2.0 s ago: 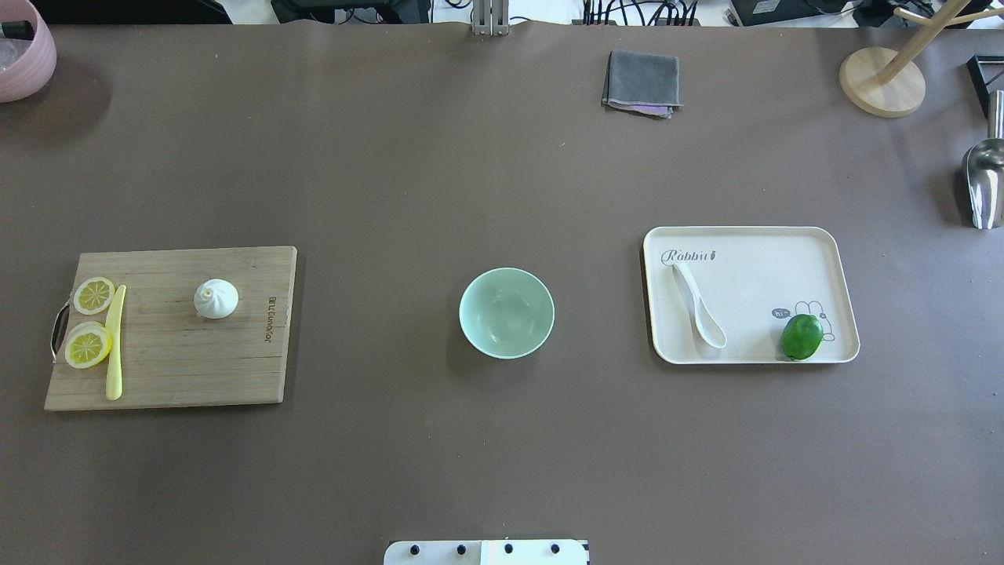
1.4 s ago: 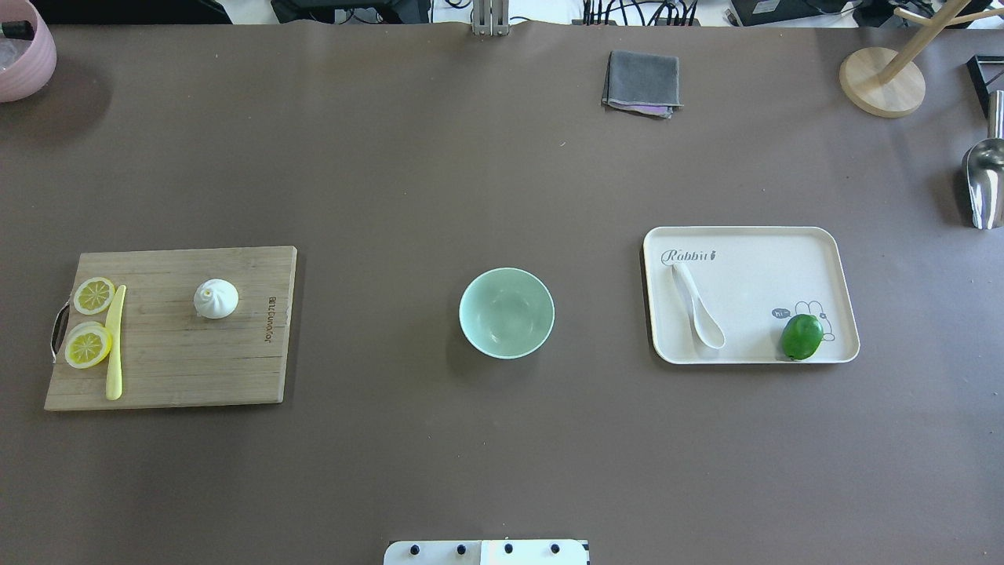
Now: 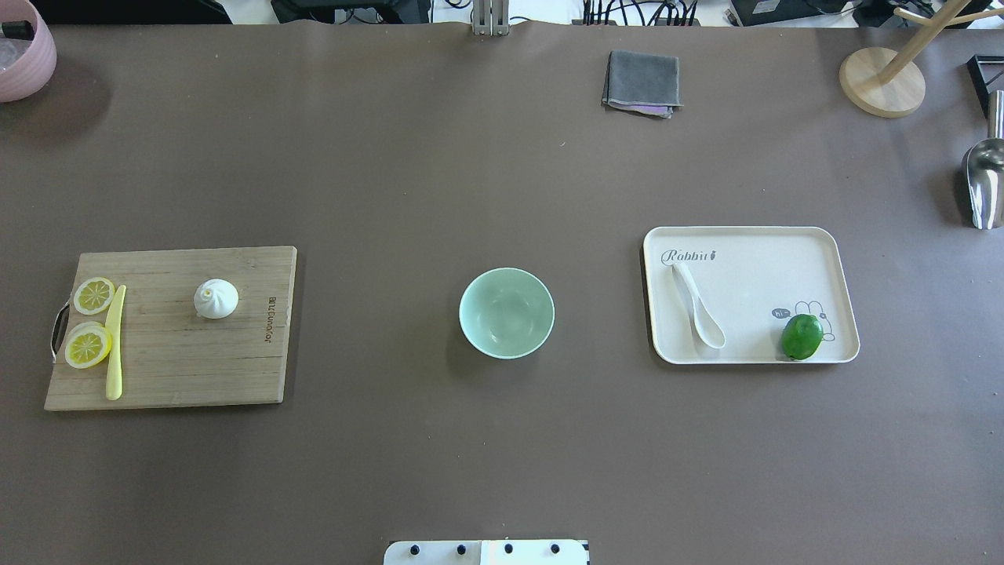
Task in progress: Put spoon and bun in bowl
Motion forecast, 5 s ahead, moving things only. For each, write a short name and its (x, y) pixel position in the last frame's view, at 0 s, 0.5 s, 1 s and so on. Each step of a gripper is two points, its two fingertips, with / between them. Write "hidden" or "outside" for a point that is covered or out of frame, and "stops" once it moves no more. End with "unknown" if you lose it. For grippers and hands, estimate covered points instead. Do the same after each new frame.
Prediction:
white steamed bun: (216, 298) (216, 298) (216, 298) (216, 298) (216, 298) (216, 298) (216, 298) (216, 298) (220, 295) (230, 287) (276, 274)
robot's left gripper: outside outside outside (1, 131)/(60, 145) (117, 146)/(174, 160) (186, 202)/(242, 221) (177, 248)/(230, 269) (186, 287)/(237, 307) (195, 294)/(234, 309) (228, 281)/(239, 285) (301, 234)/(313, 237)
robot's right gripper: outside outside outside outside (976, 199)/outside (919, 198)/(975, 196) (886, 205)/(941, 204) (877, 211)/(932, 209) (870, 211)/(925, 209) (856, 219)/(910, 216) (802, 226)/(856, 222)

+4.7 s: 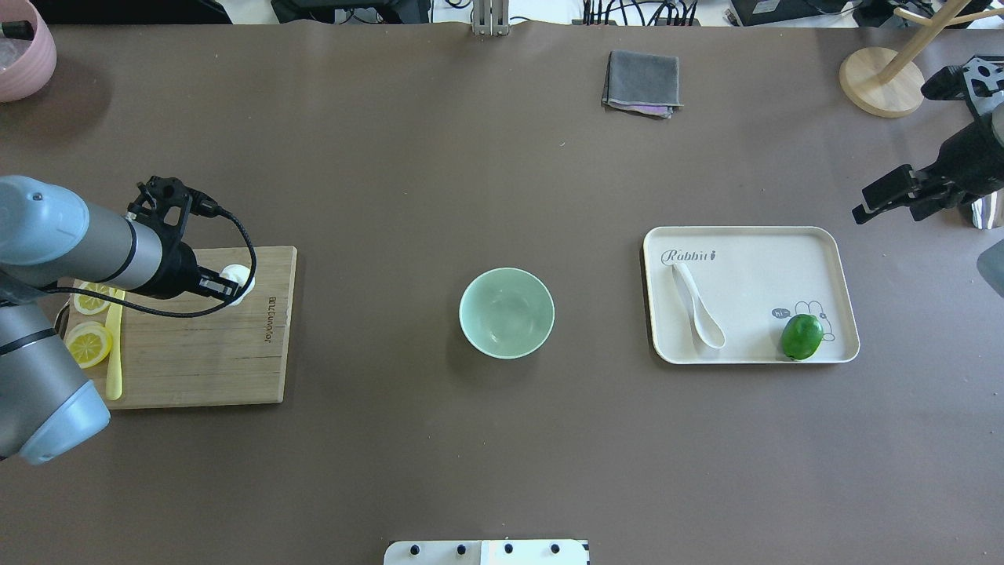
white steamed bun: (234, 284) (297, 269) (361, 253) (404, 250) (413, 254) (416, 255) (424, 257) (463, 283) (486, 299) (495, 303) (506, 318)
white ceramic spoon: (700, 308) (700, 308) (700, 308) (700, 308) (700, 308) (699, 303) (696, 292) (680, 267) (655, 257) (628, 256) (580, 262)
robot's left gripper: (246, 264)/(257, 268) (331, 228)/(340, 229) (389, 243)/(398, 244) (410, 253)/(419, 254) (411, 253)/(420, 254) (409, 253)/(419, 254) (420, 256)/(429, 257) (457, 289)/(466, 290) (479, 302)/(488, 304) (472, 297)/(514, 301) (452, 270)/(513, 274)
robot's right gripper: (842, 221)/(896, 218) (779, 232)/(834, 227) (697, 270)/(750, 258) (669, 294)/(720, 277) (674, 299)/(721, 283) (683, 299)/(704, 293) (682, 282)/(692, 279) (667, 257)/(677, 255) (635, 244)/(646, 242) (598, 245)/(609, 244) (568, 250)/(578, 249)

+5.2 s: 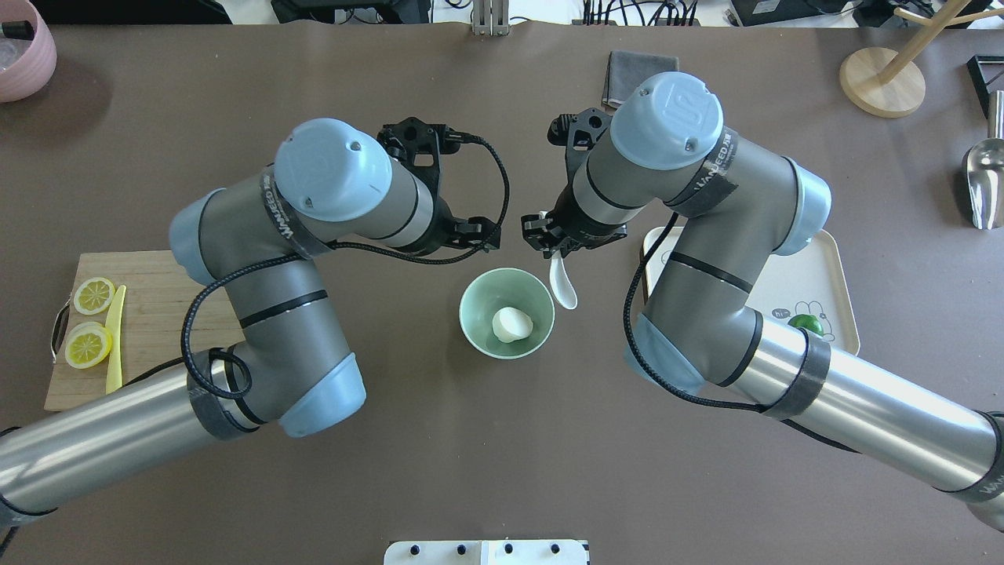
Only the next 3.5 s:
white ceramic spoon: (557, 265) (524, 280) (521, 290) stops
robot's left gripper: (420, 239)/(481, 243) (315, 192)/(374, 201) (227, 163)/(285, 177) (86, 105)/(144, 128) outside outside outside outside
robot's right gripper: (548, 250)/(559, 250) (512, 263)/(523, 263) (486, 252)/(534, 253) (564, 170)/(625, 173) (747, 153)/(804, 150) (932, 162)/(991, 153) outside outside

